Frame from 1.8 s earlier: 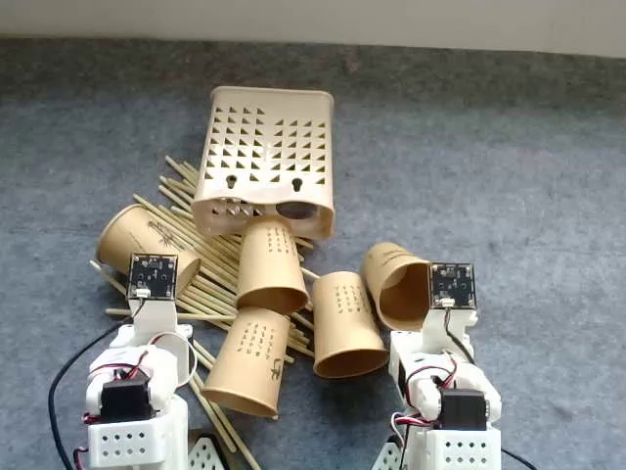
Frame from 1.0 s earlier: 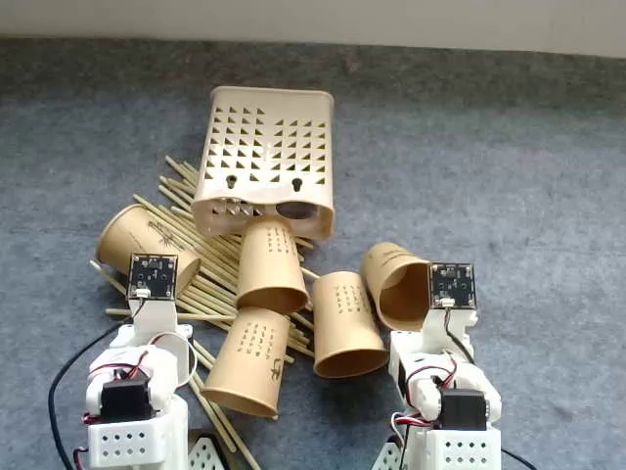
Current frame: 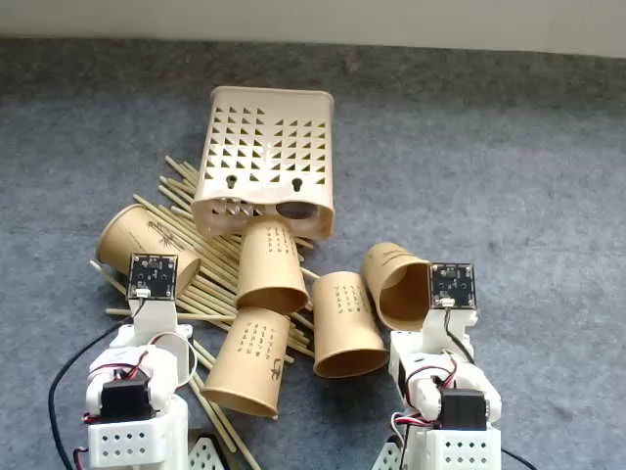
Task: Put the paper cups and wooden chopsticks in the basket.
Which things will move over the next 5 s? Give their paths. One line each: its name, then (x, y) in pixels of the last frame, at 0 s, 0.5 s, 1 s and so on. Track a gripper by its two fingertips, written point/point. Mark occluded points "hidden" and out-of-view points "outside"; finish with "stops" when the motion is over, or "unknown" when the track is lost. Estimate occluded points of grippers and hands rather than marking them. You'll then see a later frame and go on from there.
beige plastic basket: (266, 162) (266, 162) (266, 162) (266, 162) (266, 162) (266, 162) (266, 162) (267, 162) (269, 161) (291, 156) (307, 159)
brown paper cup: (402, 286) (402, 286) (421, 274) (437, 265) (442, 266) (446, 267) stops
brown paper cup: (271, 266) (271, 266) (271, 266) (271, 266) (271, 266) (271, 266) (271, 266) (271, 266) (271, 266) (279, 272) (284, 275)
right gripper: (430, 331)/(438, 331) (430, 331)/(438, 331) (443, 322)/(451, 323) (447, 309)/(456, 310) (414, 280)/(427, 277) (382, 251)/(399, 245) (345, 228)/(368, 219) (325, 216)/(345, 208) (334, 206)/(342, 203) (361, 184)/(369, 183) (382, 172)/(390, 172)

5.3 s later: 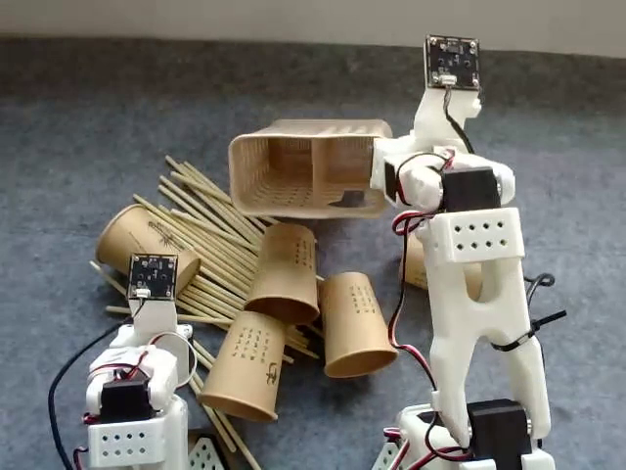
beige plastic basket: (311, 169) (315, 194) (323, 182) (331, 169) (332, 156) (334, 148) stops
right gripper: (388, 173)/(396, 173) (394, 192)/(402, 192) (402, 177)/(410, 177) (410, 163)/(418, 163) (407, 142)/(426, 143) (423, 148)/(448, 149) (464, 195)/(490, 199) (481, 248)/(510, 253) (480, 271)/(500, 275) (480, 269)/(490, 270) (488, 264)/(496, 264)

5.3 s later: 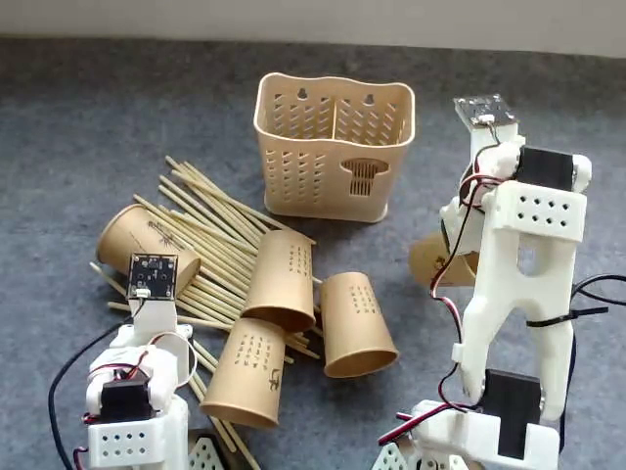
brown paper cup: (458, 257) (460, 255) (461, 253) (492, 201) (504, 127) (449, 101) (395, 99) (377, 100) (377, 99) stops
right gripper: (492, 260)/(500, 259) (494, 258)/(502, 256) (496, 255)/(504, 252) (523, 219)/(531, 214) (532, 153)/(541, 148) (475, 123)/(483, 117) (428, 111)/(435, 105) (413, 107)/(420, 101) (409, 106)/(417, 98) (410, 101)/(420, 94) (410, 98)/(419, 92)

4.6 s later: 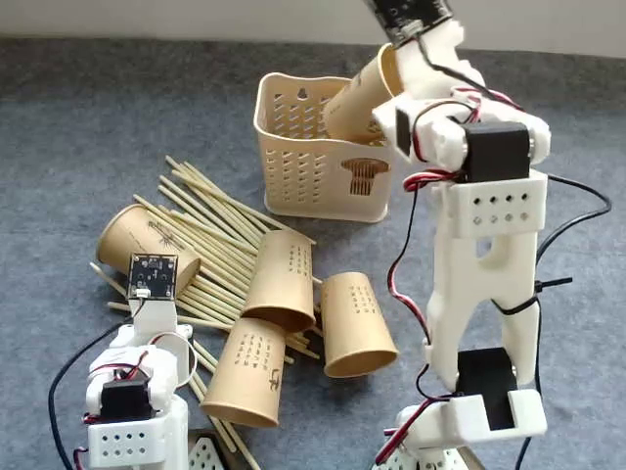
brown paper cup: (375, 96) (374, 95) (379, 99) (381, 100) (381, 104) (374, 119) (371, 125) stops
brown paper cup: (281, 281) (281, 281) (281, 281) (281, 281) (281, 281) (281, 281) (281, 281) (281, 281) (281, 281) (281, 281) (263, 287)
brown paper cup: (247, 373) (247, 373) (247, 373) (247, 373) (247, 373) (247, 373) (247, 373) (247, 373) (247, 373) (247, 373) (256, 394)
right gripper: (411, 100)/(421, 93) (410, 98)/(419, 92) (410, 101)/(419, 94) (409, 103)/(419, 95) (402, 110)/(415, 99) (373, 132)/(393, 114) (350, 176)/(373, 155) (332, 229)/(355, 208) (315, 280)/(336, 258) (298, 330)/(317, 308) (296, 309)/(303, 303)

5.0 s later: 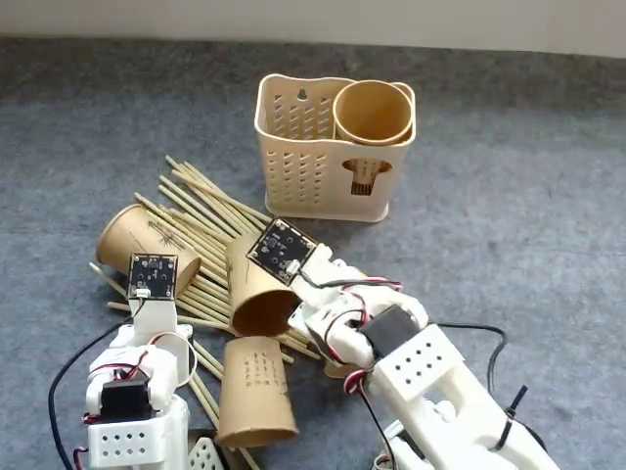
brown paper cup: (263, 287) (284, 257) (323, 209) (362, 161) (369, 142) (374, 126) (378, 107) (379, 104) (379, 103) (379, 103) (373, 115)
right gripper: (296, 309)/(303, 303) (324, 273)/(331, 267) (371, 221)/(379, 216) (415, 183)/(424, 180) (416, 153)/(425, 150) (414, 130)/(423, 127) (412, 116)/(432, 114) (390, 94)/(442, 90) (377, 77)/(424, 69) (363, 61)/(407, 49) (351, 49)/(395, 43)

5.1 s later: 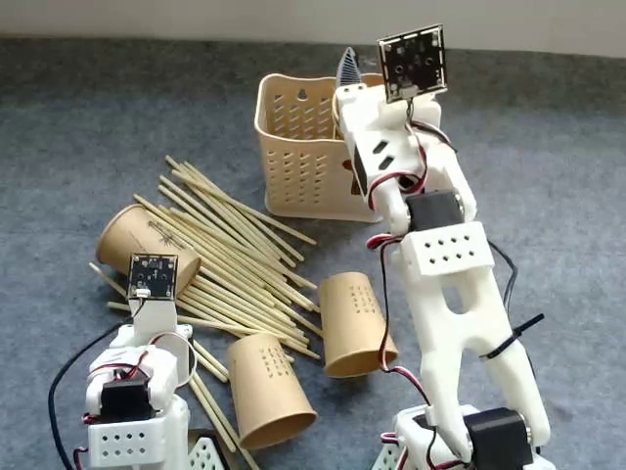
brown paper cup: (355, 326) (355, 326) (355, 326) (355, 326) (355, 325) (356, 321) (352, 313) (339, 299) (344, 240) (361, 151) (380, 121)
right gripper: (349, 47)/(393, 42) (370, 96)/(419, 88) (376, 240)/(415, 220) (378, 320)/(410, 293) (382, 361)/(404, 335) (383, 352)/(396, 337) (380, 332)/(388, 325) (373, 296)/(381, 289) (384, 231)/(392, 225) (407, 147)/(417, 141) (422, 118)/(431, 114)

